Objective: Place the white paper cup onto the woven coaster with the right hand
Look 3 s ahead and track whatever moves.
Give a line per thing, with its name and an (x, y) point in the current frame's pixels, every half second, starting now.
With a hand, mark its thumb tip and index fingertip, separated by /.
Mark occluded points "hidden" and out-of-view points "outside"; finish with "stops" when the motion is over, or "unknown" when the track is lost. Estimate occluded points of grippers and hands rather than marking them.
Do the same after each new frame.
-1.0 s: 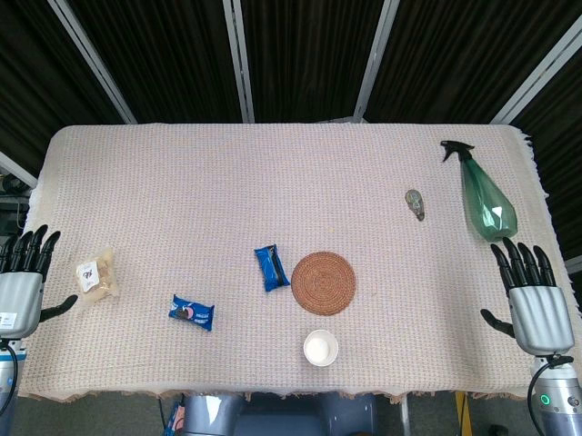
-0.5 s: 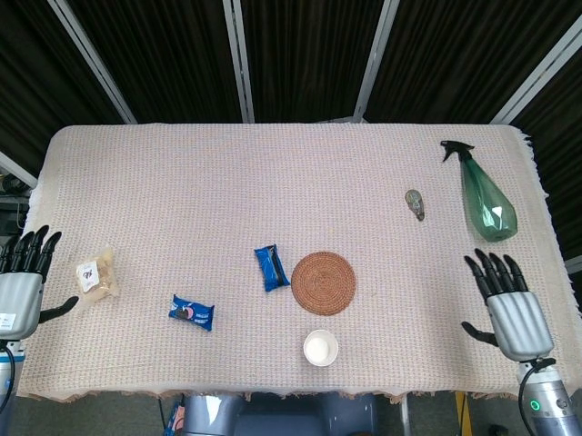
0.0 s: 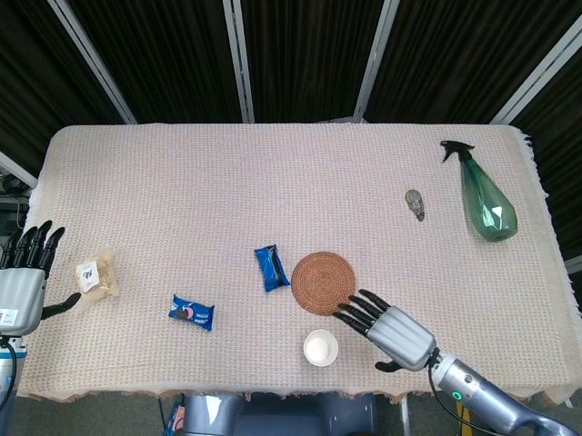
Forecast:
white paper cup: (321, 348) (321, 348) (322, 343) (325, 313) (344, 278) (334, 280) (326, 281)
right robot hand: (376, 365)/(334, 314) (341, 370)/(294, 332) (324, 361)/(290, 330) (324, 330)/(296, 296) (340, 290)/(322, 254) (333, 296)/(312, 256) (331, 307)/(300, 251)

